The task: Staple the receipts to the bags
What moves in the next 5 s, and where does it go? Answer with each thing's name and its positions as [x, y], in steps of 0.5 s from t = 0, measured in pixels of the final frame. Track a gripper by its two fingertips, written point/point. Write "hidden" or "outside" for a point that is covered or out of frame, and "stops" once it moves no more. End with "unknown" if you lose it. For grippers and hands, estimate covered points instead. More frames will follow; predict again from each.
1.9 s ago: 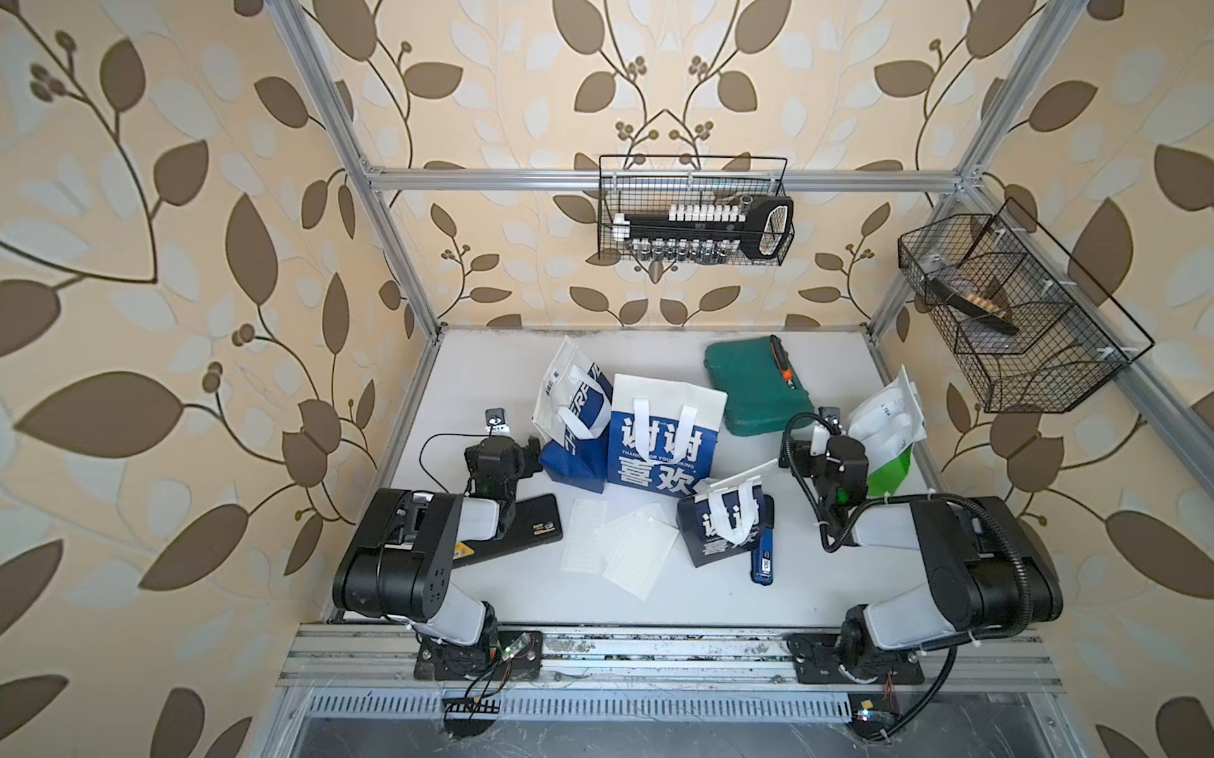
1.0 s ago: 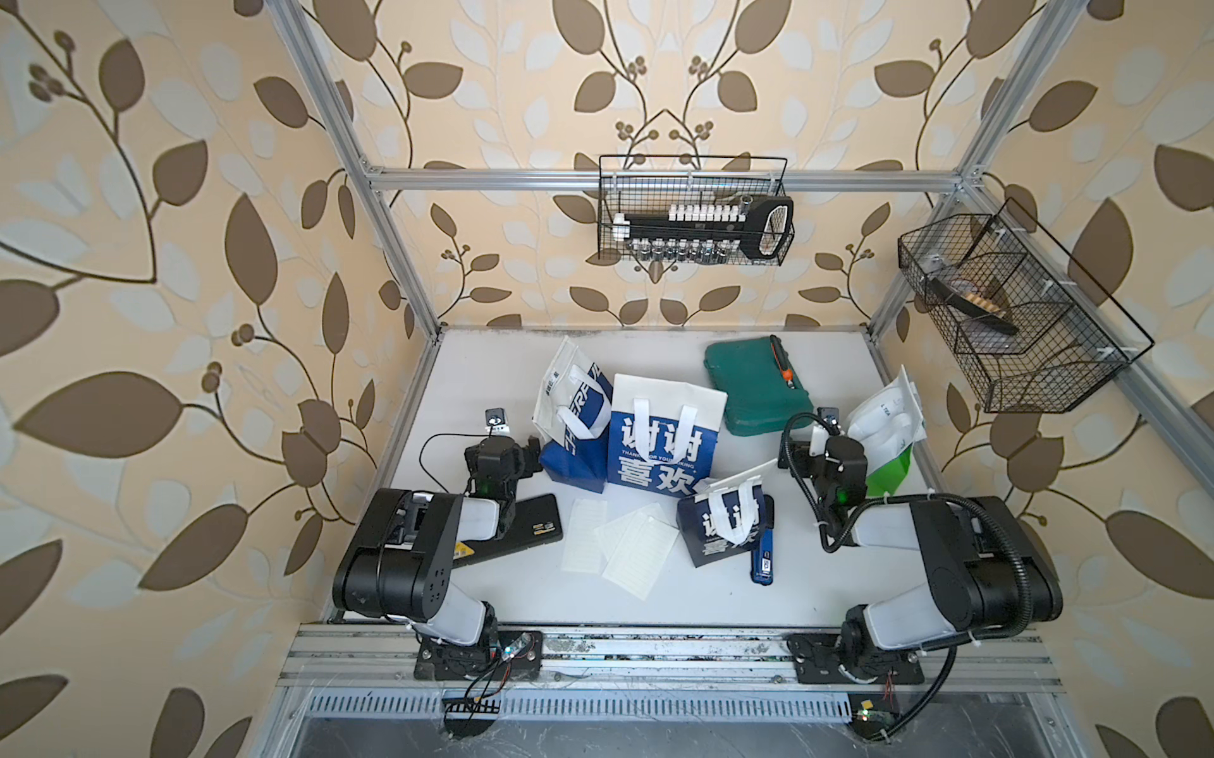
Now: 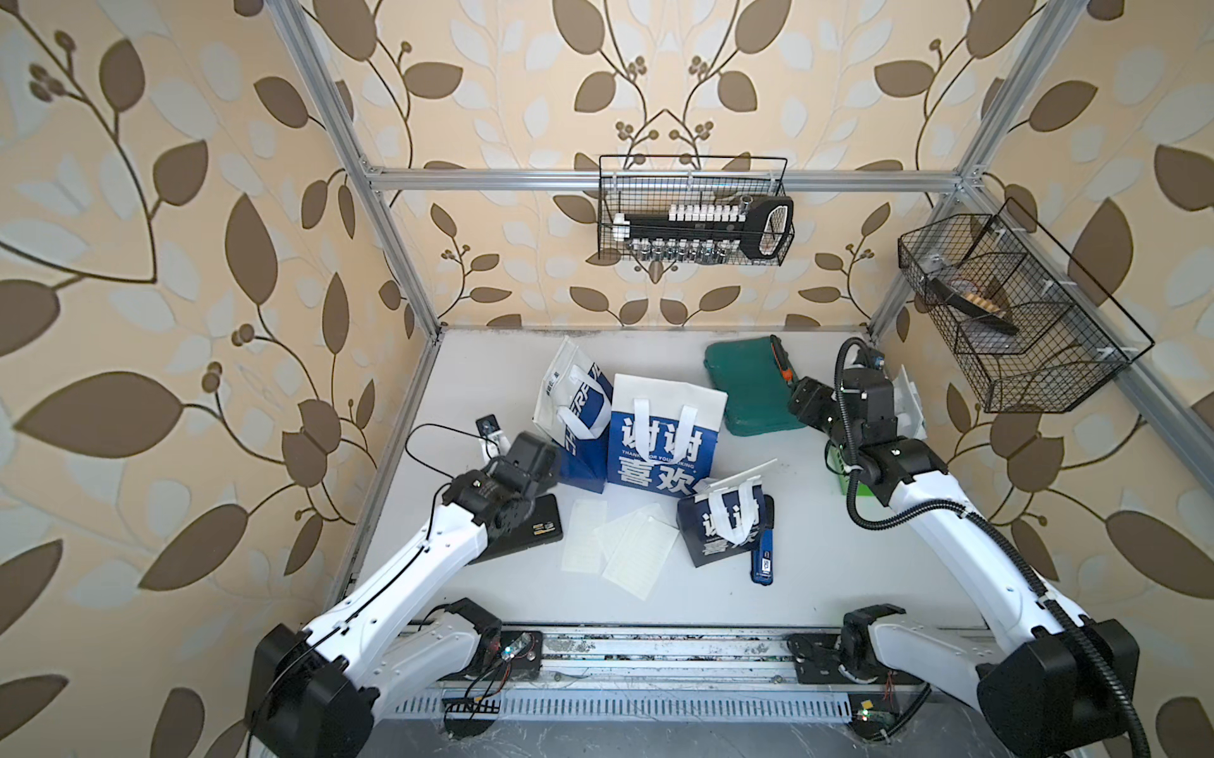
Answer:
white paper receipt: [584, 536] [584, 536] [584, 536] [584, 536] hidden [592, 457] [621, 418] [641, 398] [649, 401] [653, 407] [656, 415]
robot's left gripper: [479, 484]/[530, 462] [549, 541]/[599, 541] [554, 559]/[602, 561] [557, 561]/[594, 564] [575, 558]/[583, 559] [590, 512]/[592, 512] [627, 451]/[629, 451] [649, 440]/[650, 440] [654, 444]/[656, 444] [625, 431]/[663, 441] [606, 334]/[647, 343]
robot's right gripper: [796, 385]/[835, 403] [755, 396]/[797, 402] [750, 399]/[792, 402] [748, 399]/[790, 402] [744, 401]/[786, 402] [713, 394]/[749, 384] [651, 434]/[667, 418] [644, 424]/[663, 409] [645, 413]/[654, 402] [649, 412]/[650, 411] [652, 422]/[653, 422]

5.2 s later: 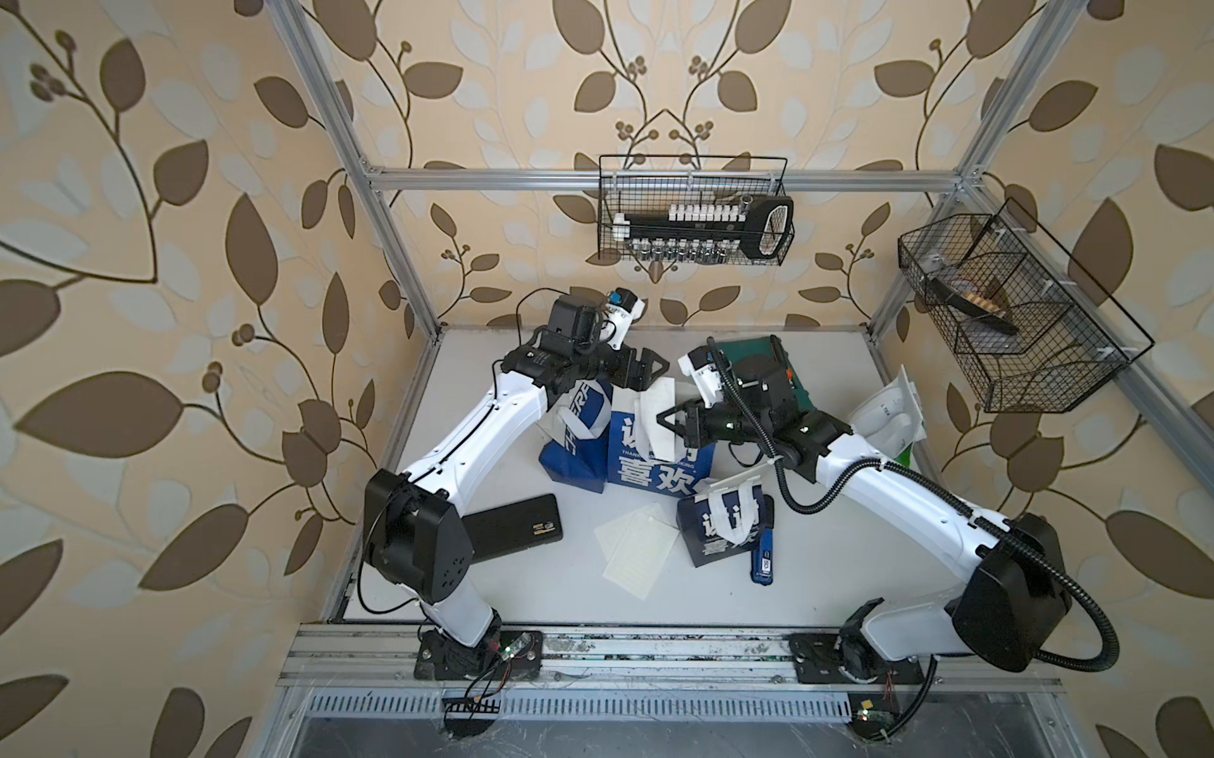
white paper receipt: [656, 419] [666, 424] [671, 424] [675, 420] [675, 419] [673, 419] [673, 419] [675, 413] [676, 406] stops
robot's left gripper: [631, 352]/[666, 365] [635, 363]/[666, 381] [640, 369]/[666, 387] [641, 376]/[665, 391] [646, 379]/[663, 389] [647, 382]/[662, 390] [652, 388]/[663, 394] [654, 390]/[655, 390] [653, 386]/[654, 387] stops
robot's right gripper: [658, 418]/[659, 418] [668, 423]/[669, 423] [675, 421]/[676, 421] [678, 418]/[678, 418] [674, 415]/[675, 415] [673, 417]/[674, 417] [674, 417]/[674, 417] [673, 416]/[687, 419] [789, 406]/[824, 418] [762, 509]/[795, 516] [747, 559]/[783, 555]

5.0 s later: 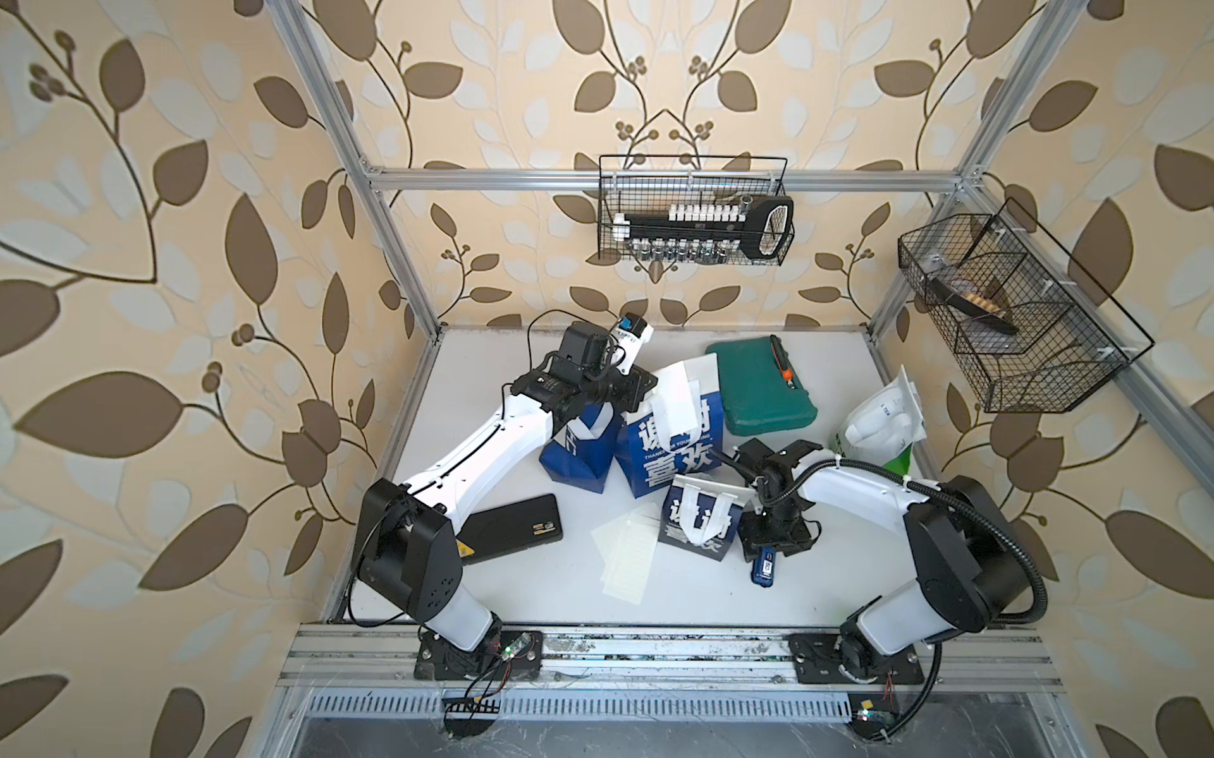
blue stapler: [766, 542] [786, 537] [787, 536] [786, 536] [771, 530] [761, 527] [762, 527] [764, 527] [800, 501] [814, 486] [804, 486]
robot's right gripper: [749, 560]/[785, 556] [782, 505]/[815, 519] [817, 508]/[856, 526] [800, 546]/[842, 560] [749, 507]/[777, 525] [762, 444]/[783, 469] [754, 509]/[791, 518] [766, 547]/[808, 548] [805, 503]/[849, 511] [790, 464]/[830, 478] [783, 443]/[820, 454]

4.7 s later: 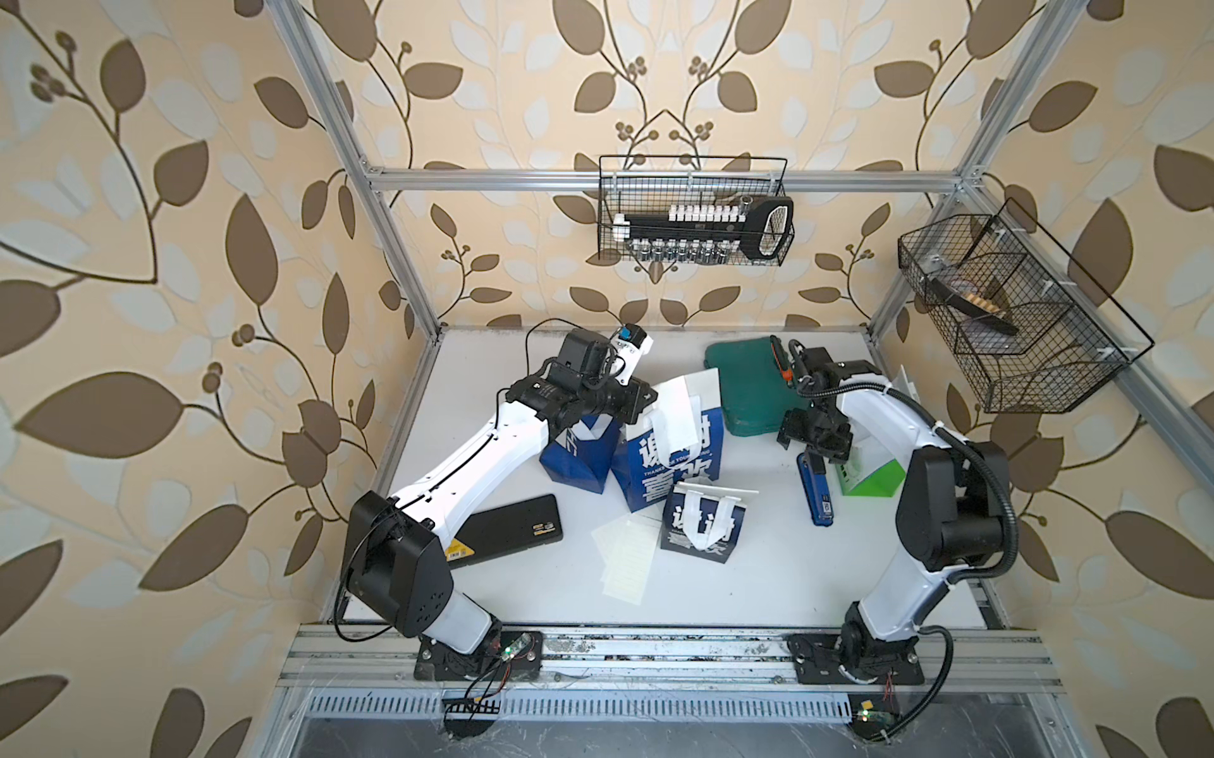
blue stapler: [814, 485] [799, 487] [775, 520] [770, 527] [770, 527] [753, 506] [757, 507] [758, 507] [764, 458] [752, 363] [702, 328]
robot's right gripper: [789, 447]/[829, 461] [760, 452]/[795, 461] [772, 478]/[812, 492] [768, 501]/[804, 531] [766, 507]/[800, 535] [737, 452]/[767, 468] [749, 491]/[782, 496] [753, 498]/[770, 502] [759, 484]/[769, 485] [772, 331]/[782, 335] [698, 320]/[706, 324]

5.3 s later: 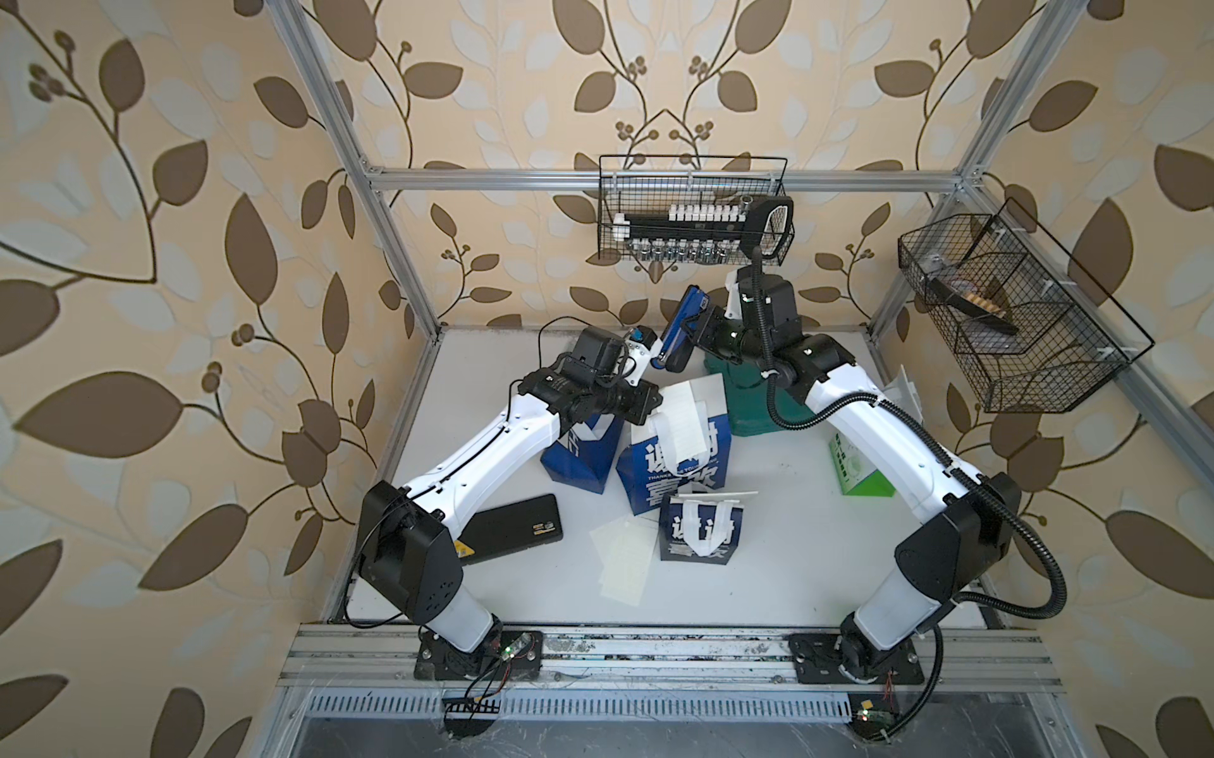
blue stapler: [683, 328] [679, 343] [681, 345] [684, 349] [686, 355] [681, 375] [682, 394] [692, 407] stops
robot's left gripper: [659, 400]/[661, 401] [660, 396]/[662, 397] [658, 395]/[660, 396] [660, 396]/[662, 397] [660, 396]/[662, 397] [664, 396]/[666, 397] [668, 396]/[670, 398] [678, 408]/[679, 410] [680, 416]/[680, 418] [680, 413]/[681, 415] [689, 403]/[689, 405]
robot's right gripper: [684, 323]/[691, 327] [681, 338]/[689, 342] [683, 340]/[691, 343] [686, 343]/[694, 346] [685, 351]/[694, 353] [675, 369]/[685, 368] [668, 390]/[686, 384] [691, 384]/[726, 351] [698, 423]/[713, 379] [690, 423]/[698, 383] [697, 437]/[705, 396]

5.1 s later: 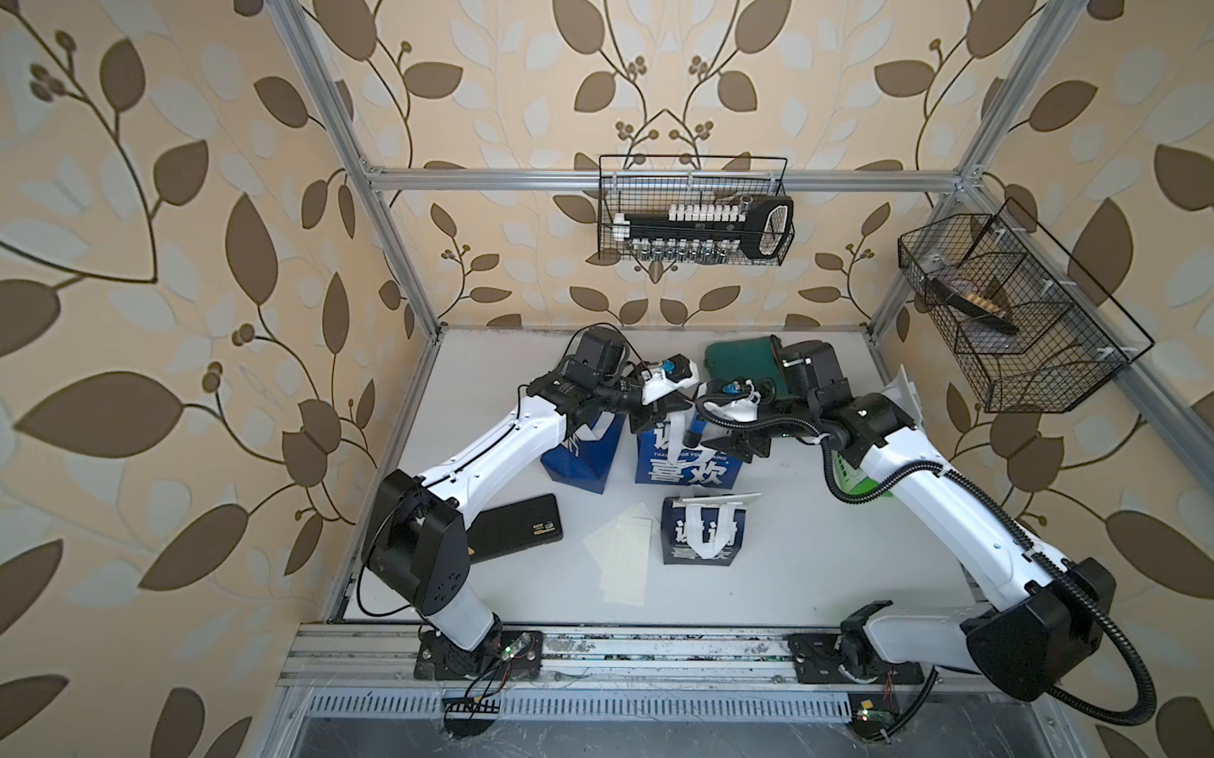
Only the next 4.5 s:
blue stapler: [698, 415] [700, 415] [703, 415] [702, 414] [702, 411] [705, 409] [706, 404] [711, 396] [718, 385] [723, 379]
robot's left gripper: [688, 402]/[688, 404] [687, 406]/[687, 408] [690, 408]/[690, 410] [688, 408]/[688, 410] [683, 406]/[683, 409] [697, 411]/[697, 413] [696, 405]/[696, 408] [698, 390]/[699, 392] [702, 387]/[703, 390] [706, 384]/[707, 386]
robot's right gripper: [703, 443]/[710, 402] [701, 441]/[708, 399] [714, 428]/[723, 388] [692, 438]/[696, 397] [687, 429]/[690, 392] [700, 437]/[705, 400] [695, 424]/[698, 409] [697, 410]/[712, 377] [711, 375]/[716, 369] [736, 343]/[744, 339]

